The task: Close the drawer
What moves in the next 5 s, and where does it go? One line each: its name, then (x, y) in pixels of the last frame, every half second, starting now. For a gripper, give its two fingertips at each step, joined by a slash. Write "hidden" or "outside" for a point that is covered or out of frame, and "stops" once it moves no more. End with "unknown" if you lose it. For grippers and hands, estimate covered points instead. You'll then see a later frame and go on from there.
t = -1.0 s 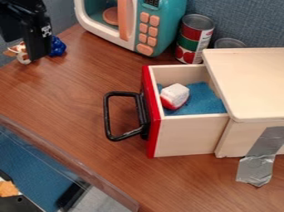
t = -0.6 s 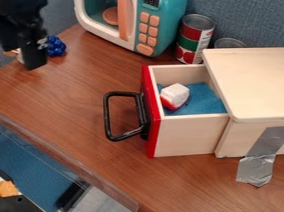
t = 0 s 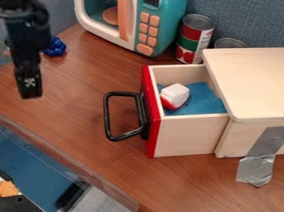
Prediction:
wooden drawer with red front: (185, 111) (185, 111) (185, 111) (185, 111) (190, 111) (204, 111) (217, 111) (229, 110) (242, 109) (247, 109) (247, 109)
white and red toy block: (174, 96) (174, 96) (174, 96) (174, 96) (180, 96) (193, 96) hidden hidden hidden hidden hidden
black robot gripper: (31, 97)/(27, 76) (38, 111)/(37, 88) (55, 119)/(54, 94) (77, 134)/(76, 107) (97, 140)/(95, 113) (115, 135)/(112, 109) (129, 130)/(124, 105) (141, 125)/(136, 101) (154, 121)/(148, 97) (140, 111)/(132, 88) (110, 98)/(99, 76)

